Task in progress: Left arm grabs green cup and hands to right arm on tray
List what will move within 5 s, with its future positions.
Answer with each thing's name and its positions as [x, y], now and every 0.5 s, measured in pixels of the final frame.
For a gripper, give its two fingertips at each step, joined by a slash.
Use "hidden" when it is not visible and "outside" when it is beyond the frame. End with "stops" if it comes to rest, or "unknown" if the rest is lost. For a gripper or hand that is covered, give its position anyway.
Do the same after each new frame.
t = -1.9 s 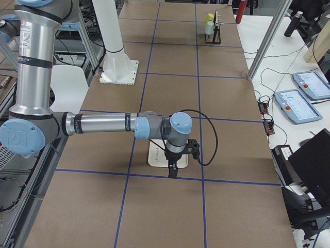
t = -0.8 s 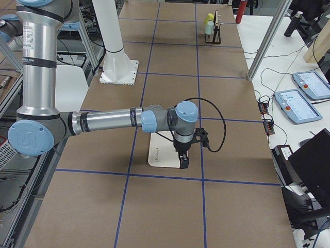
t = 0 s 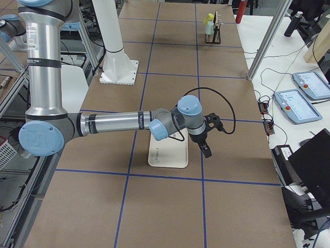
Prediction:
robot's left gripper: outside outside [199, 7]/[196, 10] [205, 14]/[203, 17] [211, 18]/[210, 22] [214, 21]/[212, 26] [214, 22]/[211, 26] [213, 23]/[210, 27] [211, 25]/[208, 29] stops

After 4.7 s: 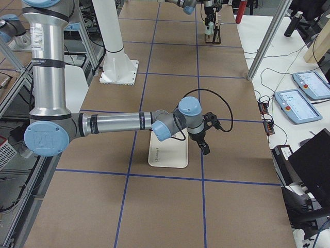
pale green cup: [209, 28] [210, 27] [209, 26] [207, 22] [206, 17] [203, 15] [199, 18] [195, 21] [189, 23] [181, 24] [175, 25]
robot's left gripper: [211, 26]/[207, 30] [211, 26]/[208, 30] [213, 24]/[210, 27] [212, 16]/[209, 19] [206, 12]/[204, 15] [205, 15]/[203, 17] [201, 21]/[200, 21] [196, 23]/[196, 20] [188, 24]/[188, 18] [182, 25]/[182, 17] [175, 29]/[175, 21]
robot's right gripper: [196, 140]/[205, 153] [196, 140]/[205, 153] [196, 140]/[205, 153] [197, 139]/[205, 153] [197, 137]/[206, 150] [199, 121]/[204, 134] [201, 98]/[204, 112] [199, 73]/[201, 88] [187, 54]/[191, 69] [174, 39]/[178, 52] [171, 26]/[175, 39]

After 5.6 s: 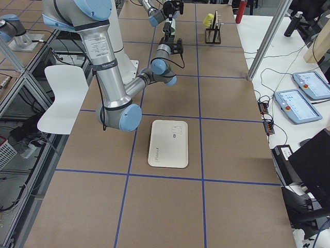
pale green cup: [170, 27] [170, 27] [170, 27] [170, 27] [171, 28] [171, 29] [175, 31] [180, 35] [190, 44] [205, 59] [205, 79]
robot's left gripper: [171, 31]/[171, 23] [171, 32]/[171, 24] [171, 32]/[171, 24] [171, 33]/[171, 25] [171, 32]/[171, 24] [171, 32]/[170, 24] [171, 33]/[171, 22] [176, 32]/[174, 22] [177, 32]/[175, 22] [178, 35]/[177, 26] [183, 40]/[182, 36]
robot's right gripper: [171, 23]/[173, 35] [171, 20]/[173, 33] [171, 19]/[173, 32] [171, 18]/[173, 30] [172, 19]/[173, 29] [172, 22]/[173, 26] [173, 25]/[173, 25] [177, 27]/[177, 28] [191, 38]/[191, 39] [207, 54]/[207, 54] [212, 70]/[212, 70]

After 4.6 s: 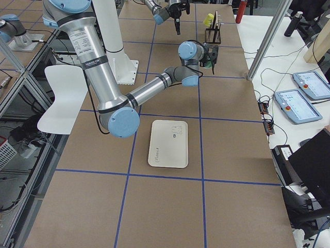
pale green cup: [208, 61] [205, 83] [201, 105] [195, 120] [187, 130] [183, 130] [180, 129] [177, 130] [171, 134] stops
robot's left gripper: [179, 36]/[178, 28] [184, 40]/[183, 37] [188, 38]/[186, 39] [187, 29]/[183, 33] [189, 12]/[184, 17] outside/[182, 0] outside outside stops
robot's right gripper: [209, 56]/[208, 57] [211, 72]/[211, 73] [205, 98]/[205, 99] [195, 118]/[196, 119] [188, 125]/[188, 126] [185, 124]/[185, 124] [183, 124]/[183, 124] [179, 124]/[179, 124] [174, 128]/[173, 129] [173, 126]/[172, 131] [173, 119]/[173, 130]

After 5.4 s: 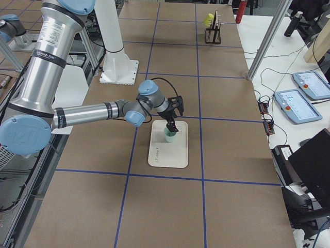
robot's right gripper: [176, 119]/[178, 132] [182, 122]/[185, 137] [182, 134]/[186, 149] [174, 152]/[178, 170] [161, 167]/[163, 185] [161, 166]/[163, 184] [161, 164]/[164, 183] stops

